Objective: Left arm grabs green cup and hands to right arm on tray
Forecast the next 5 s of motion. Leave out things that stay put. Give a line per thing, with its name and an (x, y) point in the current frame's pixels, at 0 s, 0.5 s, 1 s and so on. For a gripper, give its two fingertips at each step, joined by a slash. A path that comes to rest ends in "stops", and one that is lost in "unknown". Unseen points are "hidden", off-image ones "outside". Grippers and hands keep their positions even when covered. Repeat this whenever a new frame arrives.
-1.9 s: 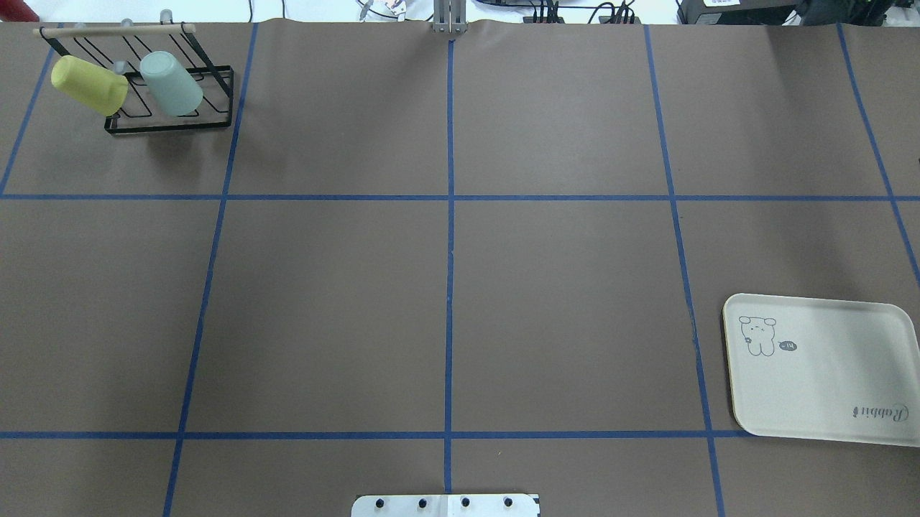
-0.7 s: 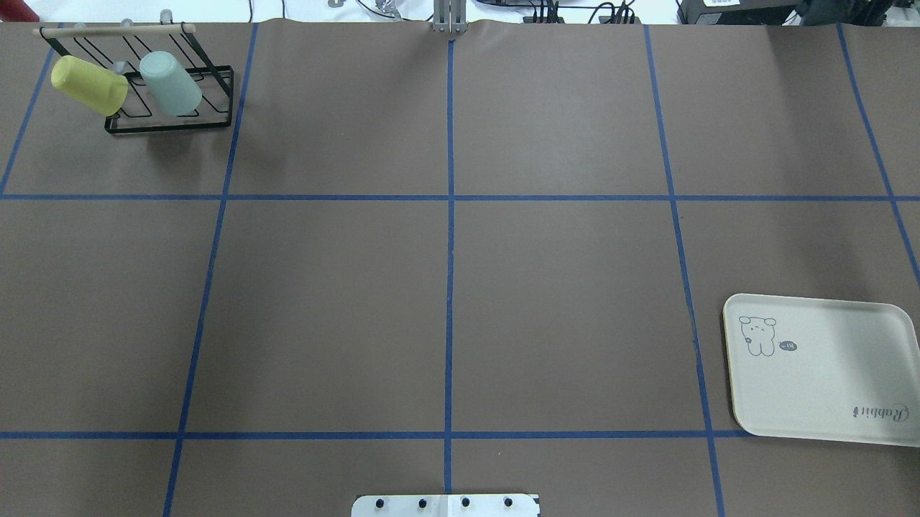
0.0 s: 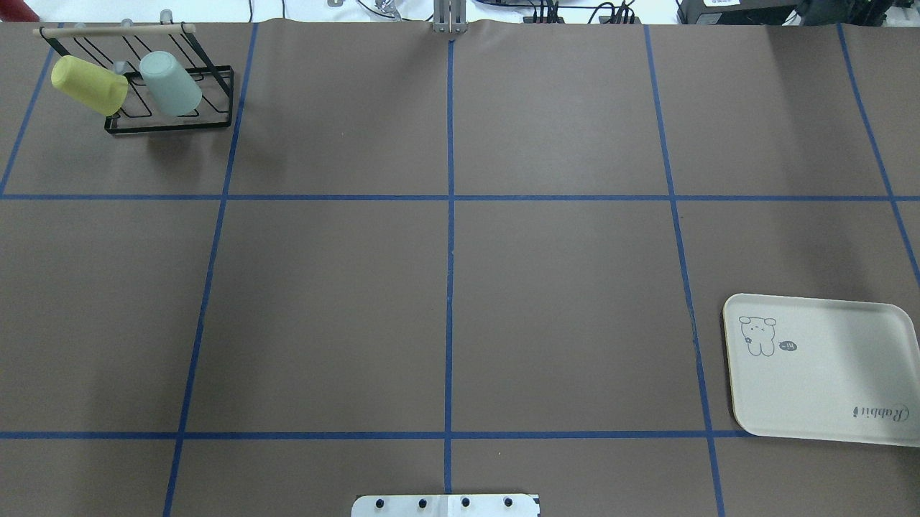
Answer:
robot's left gripper: outside outside (43, 90)/(105, 97) (112, 73)/(172, 82) (126, 71)/(184, 79) (123, 72)/(179, 79) (129, 68)/(185, 74) (133, 70)/(188, 76) (142, 73)/(193, 79) (142, 78)/(193, 84) (143, 74)/(184, 79)
robot's right gripper: outside outside outside (919, 205)/outside (918, 207)/outside (917, 208)/outside (917, 207)/outside (917, 207)/outside (917, 207)/outside (914, 207)/outside (909, 207)/outside

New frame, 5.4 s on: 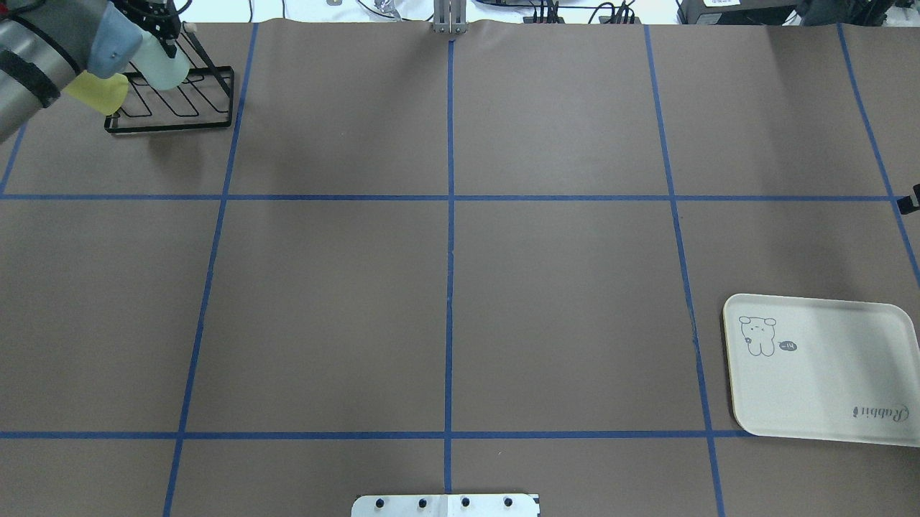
pale green cup: (158, 59) (206, 71) (254, 84) (314, 104) (375, 148) (436, 165) (451, 184) (455, 205) (470, 226) (485, 247) (500, 255)
robot's left gripper: (131, 51)/(171, 53) (116, 10)/(159, 9) (166, 37)/(212, 28) (292, 110)/(336, 89) (352, 162)/(386, 132) (425, 187)/(449, 147) (428, 206)/(439, 156) (452, 241)/(455, 189) (466, 265)/(469, 214) (480, 284)/(483, 233) (491, 287)/(495, 235)
robot's right gripper: (903, 207)/outside (888, 202)/outside (855, 188)/(905, 185) (784, 161)/(832, 168) (729, 161)/(769, 174) (676, 180)/(710, 195) (623, 208)/(643, 230) (601, 228)/(604, 260) (586, 257)/(581, 287) (567, 234)/(559, 273) (557, 226)/(549, 266)

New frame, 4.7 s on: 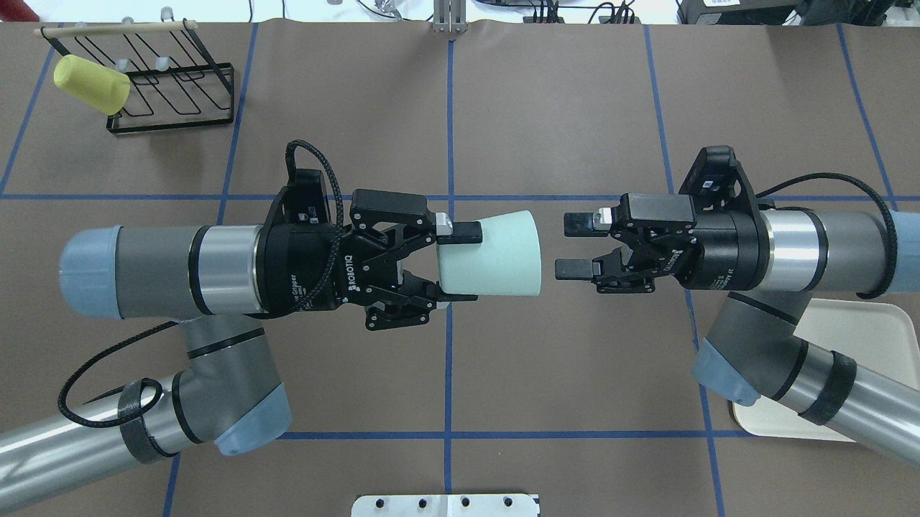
pale green cup: (490, 256) (506, 254) (521, 250) (529, 249) (537, 257) (547, 274) (555, 264) (566, 252) (617, 210) (669, 191) (725, 181)
robot's left gripper: (482, 286)/(486, 236) (495, 287)/(500, 235) (510, 282)/(514, 229) (519, 281)/(524, 228) (525, 289)/(531, 238) (532, 310)/(539, 260) (523, 306)/(529, 233) (495, 268)/(498, 194) (400, 212)/(411, 151) (297, 172)/(322, 133) (189, 156)/(221, 127)
robot's right gripper: (562, 227)/(554, 267) (555, 227)/(547, 267) (551, 238)/(543, 278) (549, 253)/(540, 290) (540, 266)/(536, 284) (544, 271)/(540, 285) (549, 280)/(548, 282) (559, 270)/(558, 271) (626, 209)/(625, 210) (668, 194)/(669, 194) (727, 172)/(728, 172)

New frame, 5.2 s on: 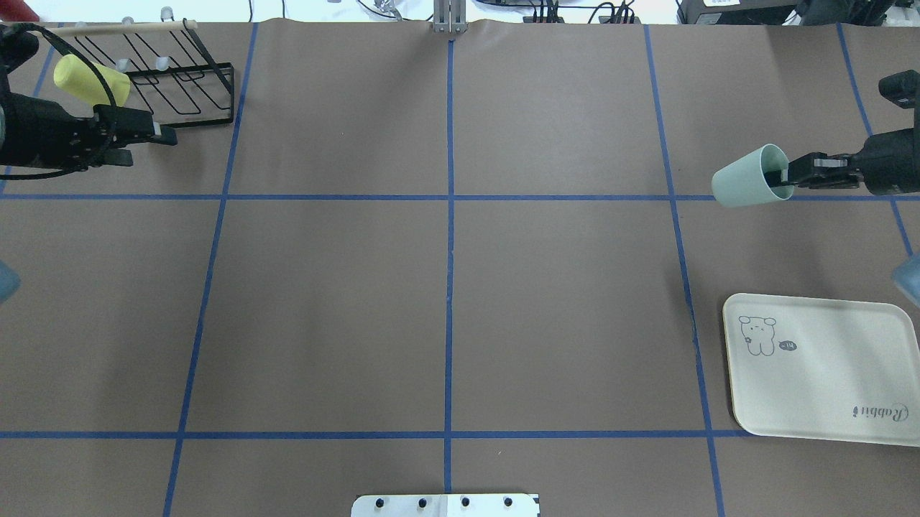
pale green cup: (752, 177) (822, 238) (857, 277) (871, 289) (864, 309) (858, 329) (852, 346) (854, 351) (855, 357) stops
robot's left gripper: (134, 157)/(174, 138) (23, 156)/(79, 154) outside/(15, 163) outside outside outside outside outside outside outside outside
robot's right gripper: (766, 181)/(767, 181) (839, 240)/(840, 240) (866, 279)/(867, 279) (901, 288)/(902, 288) (907, 302)/(908, 302) (875, 330)/(876, 330) (867, 342)/(869, 341) (868, 347)/(870, 346) (866, 349)/(876, 347) (857, 333)/(906, 323) (901, 295)/outside

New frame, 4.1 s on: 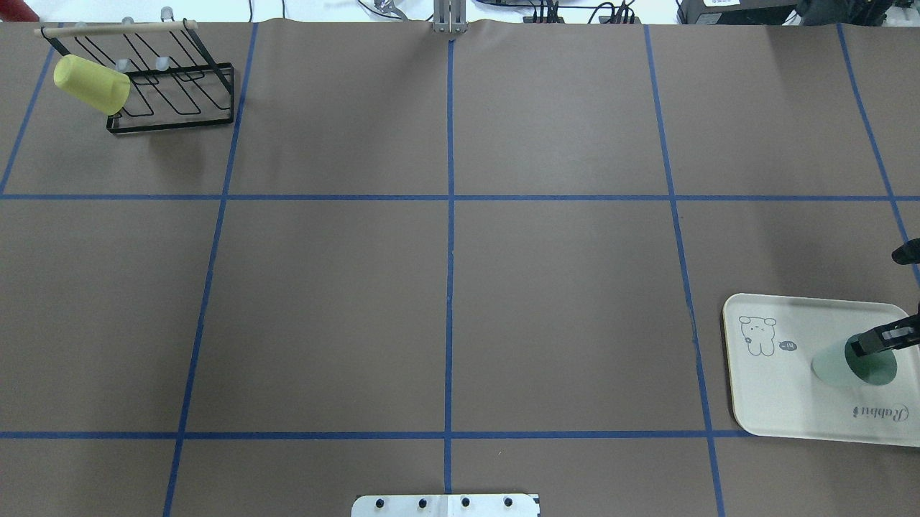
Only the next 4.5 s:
robot's right gripper: (859, 350)/(882, 344) (867, 319)/(919, 309) (917, 293)/outside outside outside outside outside outside stops

